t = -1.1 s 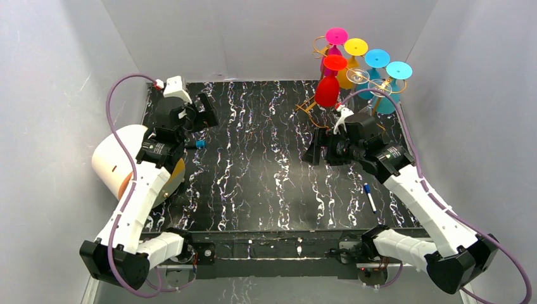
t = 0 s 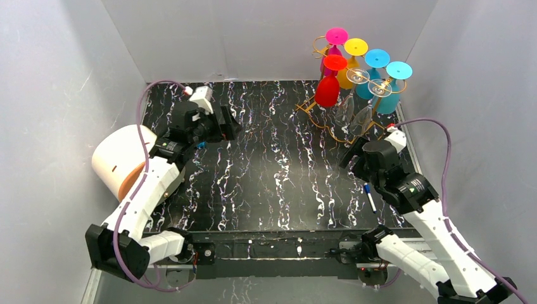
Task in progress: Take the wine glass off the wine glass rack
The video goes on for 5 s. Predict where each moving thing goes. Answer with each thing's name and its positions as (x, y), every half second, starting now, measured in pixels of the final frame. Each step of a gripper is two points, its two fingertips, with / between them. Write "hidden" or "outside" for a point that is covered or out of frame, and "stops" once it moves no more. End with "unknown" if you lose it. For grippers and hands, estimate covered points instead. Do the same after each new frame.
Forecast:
robot's right gripper: (342, 157)/(364, 168) (343, 150)/(361, 163) (370, 125)/(385, 137) (376, 86)/(393, 97) (394, 98)/(407, 111) (391, 91)/(400, 102) (388, 89)/(391, 97) (385, 89)/(387, 95) stops

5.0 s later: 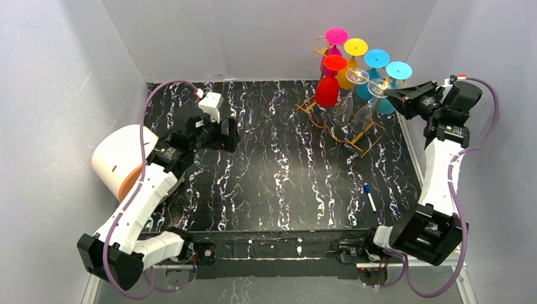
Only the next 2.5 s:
clear wine glass: (367, 111) (368, 110) (364, 112) (361, 113) (351, 123) (318, 154)
robot's left gripper: (215, 131)/(240, 138) (215, 130)/(240, 136) (216, 130)/(241, 136) (218, 131)/(243, 135) (229, 132)/(251, 137) (253, 140)/(266, 143)
robot's right gripper: (386, 91)/(386, 92) (385, 90)/(385, 90) (381, 90)/(381, 90) (377, 94)/(377, 94) (359, 110)/(359, 110) (323, 136)/(323, 136)

